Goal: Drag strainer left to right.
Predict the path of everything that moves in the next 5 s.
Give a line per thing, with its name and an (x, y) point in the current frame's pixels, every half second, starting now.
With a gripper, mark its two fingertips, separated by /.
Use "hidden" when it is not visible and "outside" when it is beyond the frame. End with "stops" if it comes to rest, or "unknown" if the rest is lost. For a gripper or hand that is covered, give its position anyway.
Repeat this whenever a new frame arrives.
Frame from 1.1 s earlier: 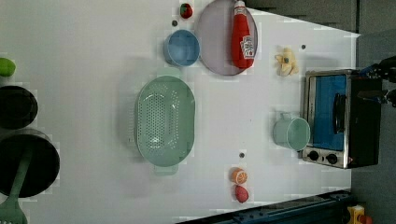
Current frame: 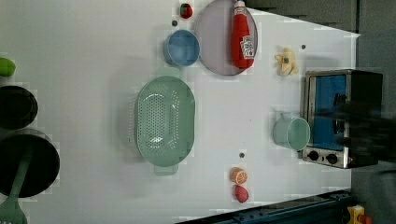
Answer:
green oval strainer: (165, 121) (165, 121) (165, 121) (166, 121) (168, 123) (173, 121) (187, 121) (203, 122) (220, 121) (236, 121) (251, 122)
black robot gripper: (314, 113)/(337, 142) (210, 126)/(230, 155) (175, 125)/(190, 155) (167, 119)/(177, 149) (168, 113)/(175, 143) (180, 105)/(184, 134) (195, 105)/(197, 133) (209, 107)/(211, 134) (224, 107)/(226, 133) (238, 108)/(240, 133) (251, 110)/(254, 135)

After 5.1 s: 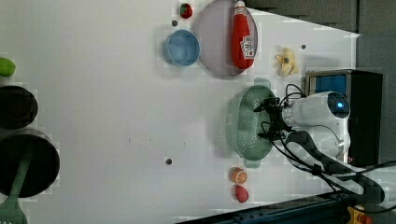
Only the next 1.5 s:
black robot gripper: (254, 111)/(257, 135) (262, 109)/(266, 133) (272, 106)/(280, 131) (318, 118)/(329, 148)

